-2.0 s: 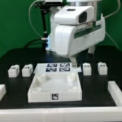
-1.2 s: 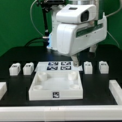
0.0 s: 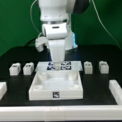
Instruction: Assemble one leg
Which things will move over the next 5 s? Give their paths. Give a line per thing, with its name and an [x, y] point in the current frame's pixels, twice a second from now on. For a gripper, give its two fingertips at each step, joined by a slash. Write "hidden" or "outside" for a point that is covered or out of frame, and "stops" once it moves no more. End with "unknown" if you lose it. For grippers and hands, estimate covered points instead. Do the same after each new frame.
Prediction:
white square tabletop: [57, 85] [57, 85] [56, 85] [56, 87] [55, 88] [69, 92] [87, 95] [88, 95] stops
gripper: [57, 69]/[55, 62] [57, 73]/[55, 66] [59, 82]/[59, 73] [59, 79]/[59, 78] [59, 79]/[59, 78] [69, 82]/[68, 81] [86, 85]/[86, 84] [87, 85]/[86, 83] [88, 89]/[85, 80] [87, 89]/[85, 79] [92, 71]/[97, 64]

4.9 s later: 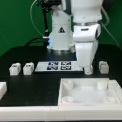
white tagged table leg: [104, 67] [104, 67] [104, 67] [104, 67] [104, 67] [104, 67] [106, 67] [107, 67] [105, 59] [104, 54] [105, 51]
gripper: [89, 73]/[92, 65] [95, 71]/[107, 65] [102, 65]/[119, 62] [99, 63]/[116, 61] [100, 62]/[116, 60] [99, 66]/[115, 65] [101, 67]/[113, 66] [104, 67]/[111, 66] [102, 59]/[109, 58] [101, 52]/[109, 50] [96, 49]/[105, 46]

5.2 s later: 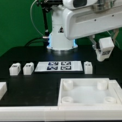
white tagged table leg: [105, 49] [98, 54] [111, 70] [113, 81] [111, 85] [112, 88] stops
gripper: [98, 48]/[108, 46] [93, 50]/[103, 49] [104, 70]/[115, 68] [106, 78]/[116, 76] [104, 84]/[115, 81] [104, 85]/[115, 83] [98, 87]/[121, 82] [98, 81]/[121, 76] [101, 82]/outside [103, 83]/outside [100, 89]/outside

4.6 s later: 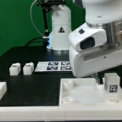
gripper: [103, 82]/outside [100, 88]/outside [106, 86]/[118, 86] [108, 86]/[116, 89] [108, 84]/[118, 90] [100, 85]/outside [99, 88]/outside [105, 86]/[116, 84] [109, 84]/[117, 88] [108, 83]/[119, 89] [101, 84]/outside

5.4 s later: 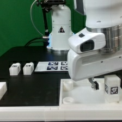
white tagged table leg: [112, 90] [111, 90] [111, 90] [109, 90] [108, 89] [108, 88] [111, 90] [111, 90] [111, 90] [111, 90] [110, 90]
gripper: [99, 88]/[121, 82] [104, 86]/[115, 84] [104, 85]/[116, 84] [104, 84]/[115, 83] [106, 85]/[116, 85] [107, 82]/[117, 83] [103, 84]/[119, 84] [96, 85]/[119, 78] [101, 90]/[116, 79] [104, 86]/[114, 83] [107, 84]/[118, 84]

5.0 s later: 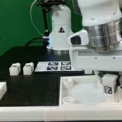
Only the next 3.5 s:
white square tabletop: [89, 93] [88, 94] [88, 95] [88, 95] [88, 94] [88, 94] [85, 92] [81, 92]
white tagged table leg: [110, 90] [111, 90] [111, 90] [111, 90] [110, 90] [109, 90] [105, 90] [99, 90]
gripper: [107, 84]/[118, 84] [111, 83]/[118, 86] [102, 84]/outside [99, 88]/outside [101, 89]/[121, 81] [105, 86]/[117, 84] [99, 85]/[110, 87] [94, 84]/[107, 89]

